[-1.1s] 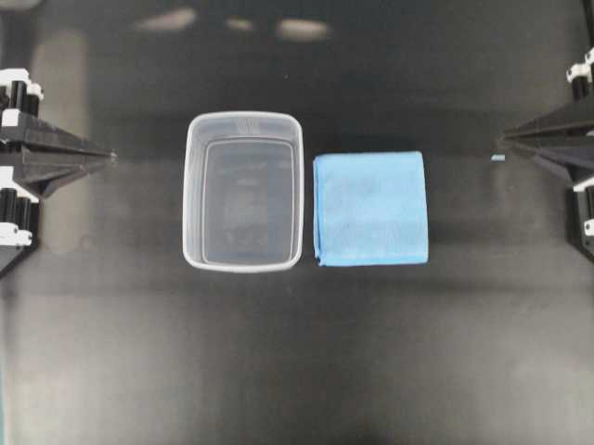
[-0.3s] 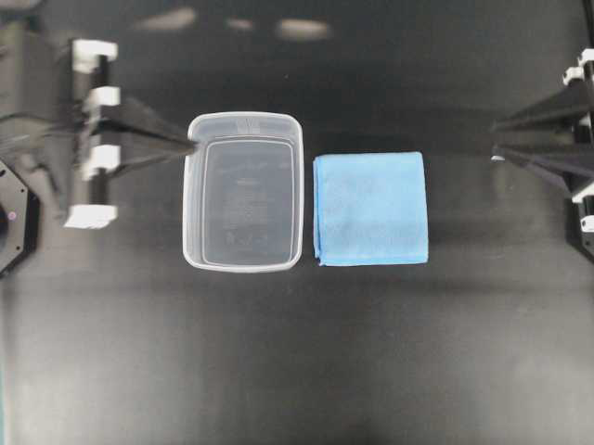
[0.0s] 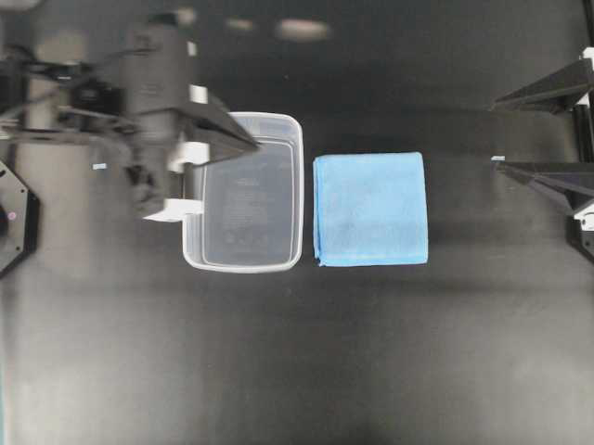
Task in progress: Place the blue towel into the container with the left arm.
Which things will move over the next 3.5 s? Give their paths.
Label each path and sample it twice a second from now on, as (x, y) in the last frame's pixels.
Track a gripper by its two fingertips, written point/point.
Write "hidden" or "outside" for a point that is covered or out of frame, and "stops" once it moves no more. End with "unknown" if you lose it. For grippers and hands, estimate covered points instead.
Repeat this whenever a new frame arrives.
blue towel: (370, 210) (370, 210) (370, 210) (370, 202) (370, 195) (302, 179) (250, 171) (247, 178)
left gripper: (259, 146)/(259, 149) (350, 118)/(359, 189) (375, 157)/(381, 216) (377, 169)/(381, 205) (378, 180)/(380, 193) (298, 161)/(299, 168) (239, 152)/(240, 159) (241, 127)/(246, 176)
right gripper: (490, 108)/(496, 166) (517, 89)/(521, 151) (545, 89)/(550, 151) stops

